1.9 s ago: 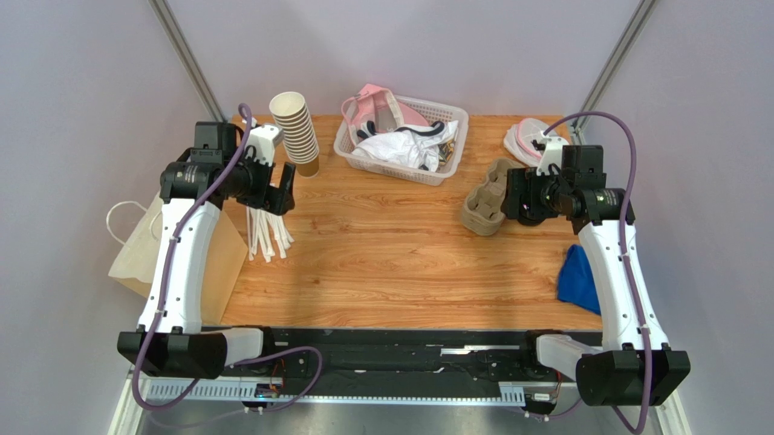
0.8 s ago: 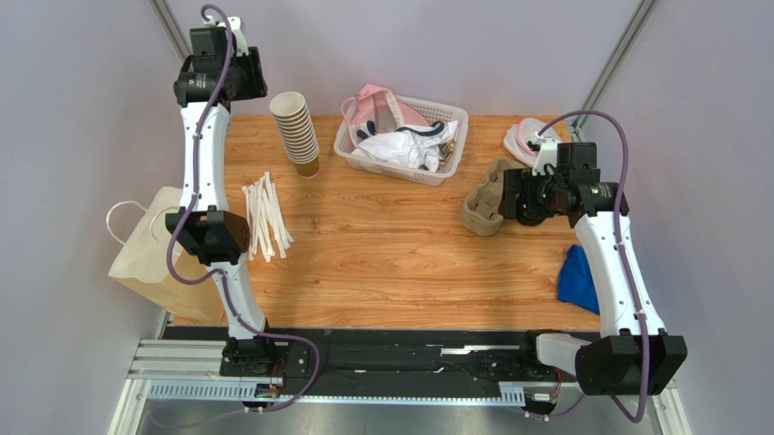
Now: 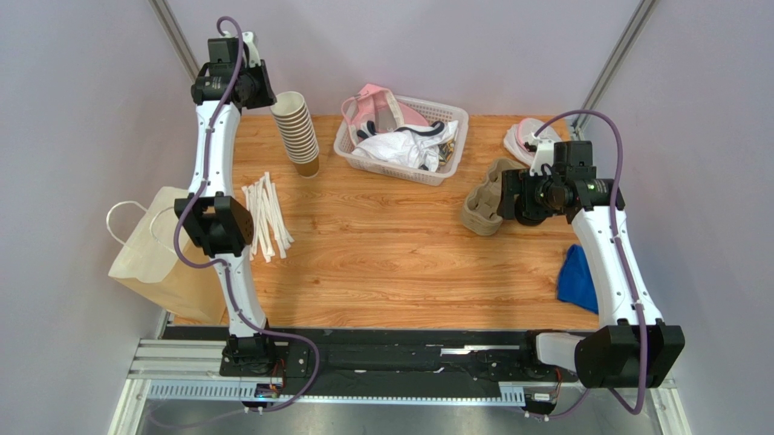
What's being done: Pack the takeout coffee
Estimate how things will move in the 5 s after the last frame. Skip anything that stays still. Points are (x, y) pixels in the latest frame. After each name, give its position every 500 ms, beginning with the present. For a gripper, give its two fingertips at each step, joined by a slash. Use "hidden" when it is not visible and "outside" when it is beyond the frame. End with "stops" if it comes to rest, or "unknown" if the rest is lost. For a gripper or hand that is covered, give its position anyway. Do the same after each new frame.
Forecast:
brown paper cup: (290, 115) (291, 115) (291, 115) (290, 113) (292, 114) (293, 115) (290, 112) (282, 95) (280, 77) (363, 201) (397, 234)
robot's left gripper: (270, 100)/(276, 99) (272, 104)/(276, 104) (275, 104)/(275, 104) (273, 101)/(273, 101) (272, 102)/(274, 101) (273, 102)/(274, 102) (270, 101)/(270, 101) (257, 86)/(257, 86) (248, 60)/(248, 60) (360, 185)/(360, 185) (394, 219)/(394, 219)

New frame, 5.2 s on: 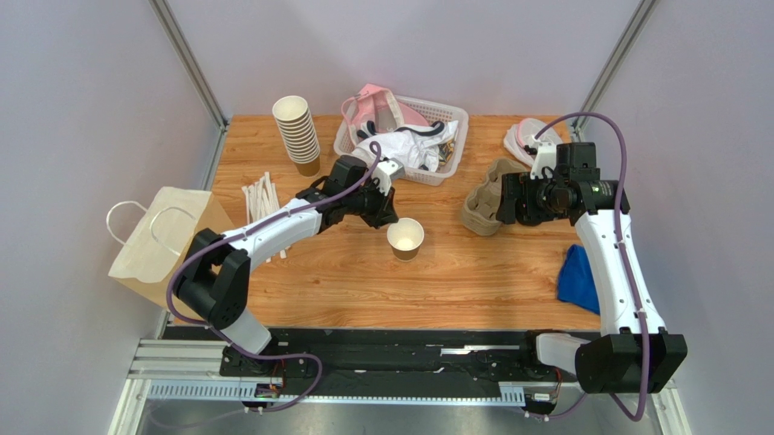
robot's left gripper: (398, 220)/(398, 220) (400, 234)/(400, 234) (395, 232)/(400, 236) (379, 170)/(403, 194) (362, 181)/(385, 209) (360, 184)/(384, 202) (361, 179)/(386, 195) stops
robot's right gripper: (498, 217)/(534, 213) (495, 217)/(530, 214) (495, 214)/(530, 210) (504, 203)/(540, 199) (540, 205)/(576, 212) (549, 199)/(566, 203) (548, 201)/(560, 203) (550, 196)/(562, 198) (551, 198)/(558, 199) stops

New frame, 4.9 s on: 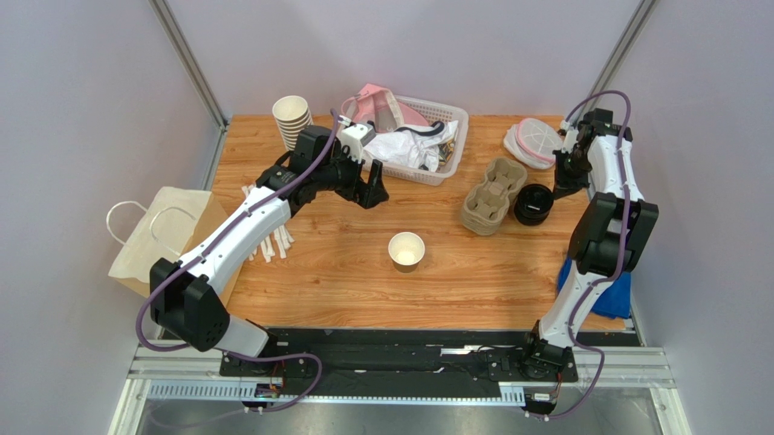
black cup lid: (535, 199) (536, 197) (535, 201) (535, 201) (535, 201) (535, 200) (540, 191) (511, 171) (430, 228) (413, 265) (413, 266)
robot's left gripper: (365, 184)/(389, 197) (365, 183)/(389, 196) (366, 183)/(390, 197) (366, 183)/(390, 196) (366, 183)/(390, 196) (369, 182)/(392, 194) (371, 182)/(394, 194) (370, 177)/(388, 200) (391, 206)/(390, 250) (405, 248)/(393, 278) (402, 261)/(399, 270)
robot's right gripper: (555, 197)/(555, 197) (557, 192)/(557, 192) (560, 189)/(560, 189) (550, 193)/(567, 195) (549, 198)/(561, 201) (551, 202)/(555, 203) (559, 195)/(560, 195) (526, 171)/(527, 171) (433, 226)/(434, 226) (415, 261)/(416, 260) (410, 268)/(412, 265)

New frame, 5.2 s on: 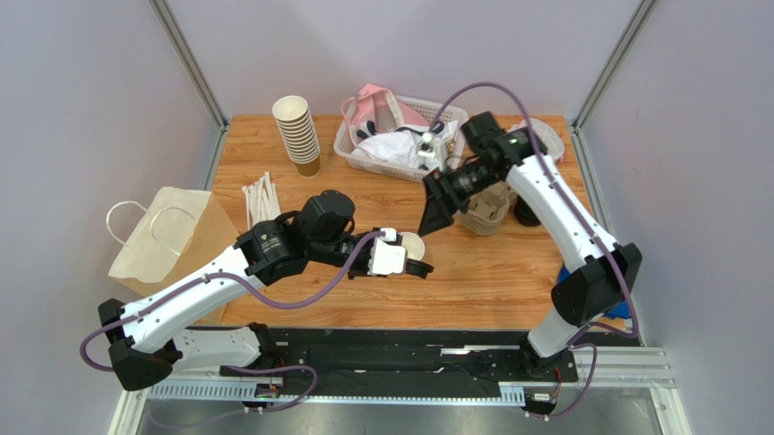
black cup lid: (414, 267) (406, 230) (409, 228) (411, 224) (410, 224) (412, 225) (410, 232) (408, 244) stops
robot's left gripper: (400, 262)/(399, 271) (398, 241)/(400, 246) (404, 236)/(406, 236) (406, 234)/(408, 233) (406, 234)/(408, 233) (391, 237)/(399, 236) (344, 190)/(361, 193) stops
robot's right gripper: (421, 233)/(430, 222) (463, 187)/(490, 169) (429, 206)/(440, 194) (419, 215)/(425, 206) (422, 211)/(424, 208) (426, 209)/(426, 209) (417, 220)/(417, 219) (412, 230)/(412, 230) stops

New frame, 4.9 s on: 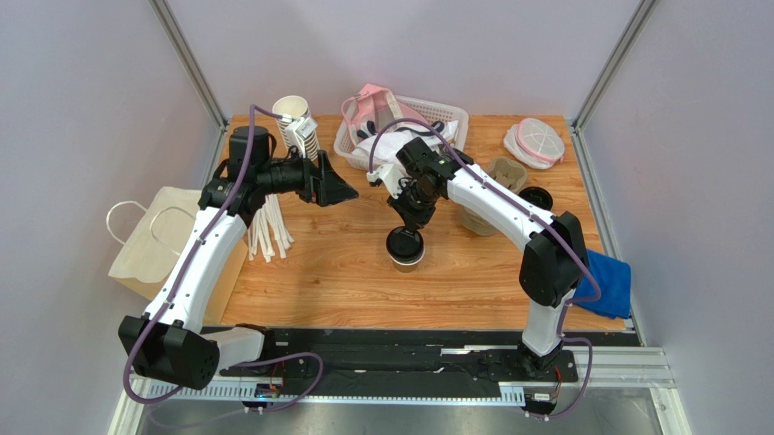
robot's left gripper: (340, 187)/(357, 193) (341, 189)/(358, 194) (342, 189)/(358, 194) (342, 190)/(359, 195) (343, 190)/(359, 195) (359, 209)/(367, 215) (403, 246)/(403, 246) (408, 255)/(408, 255) (401, 265)/(401, 265) (402, 258)/(402, 258) (411, 245)/(411, 245)
robot's right gripper: (411, 229)/(411, 229) (410, 229)/(411, 228) (412, 232)/(412, 231) (411, 233)/(412, 230) (411, 235)/(415, 229) (425, 211)/(430, 207) (408, 238)/(408, 238) (404, 248)/(404, 248) (404, 251)/(404, 251) (402, 245)/(402, 245) (413, 243)/(413, 243)

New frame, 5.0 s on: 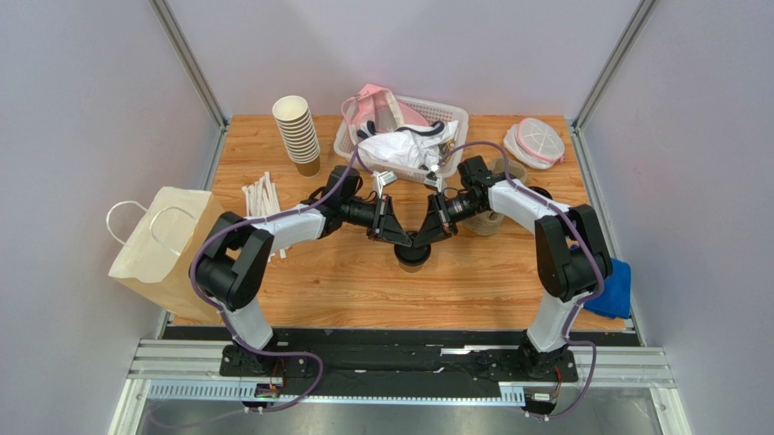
brown paper cup: (412, 251) (412, 251) (412, 251) (412, 251) (412, 251) (412, 251) (412, 251) (412, 251) (412, 251) (396, 230) (379, 204)
black cup lid: (412, 248) (412, 248) (412, 248) (412, 248) (412, 248) (412, 248) (412, 248) (412, 248) (412, 248) (396, 226) (379, 199)
robot's left gripper: (412, 245)/(412, 245) (412, 246)/(412, 246) (412, 247)/(412, 247) (411, 242)/(411, 242) (417, 253)/(417, 253) (416, 260)/(416, 260) (415, 256)/(415, 256) (384, 219)/(393, 228) (350, 203)/(366, 210) (343, 197)/(360, 202) (333, 190)/(350, 188)
robot's right gripper: (414, 244)/(414, 244) (414, 252)/(414, 253) (414, 253)/(414, 253) (415, 250)/(415, 250) (413, 248)/(413, 248) (411, 248)/(411, 248) (405, 238)/(405, 239) (420, 244)/(436, 234) (414, 277)/(435, 261) (385, 248)/(409, 240) (361, 224)/(386, 224)

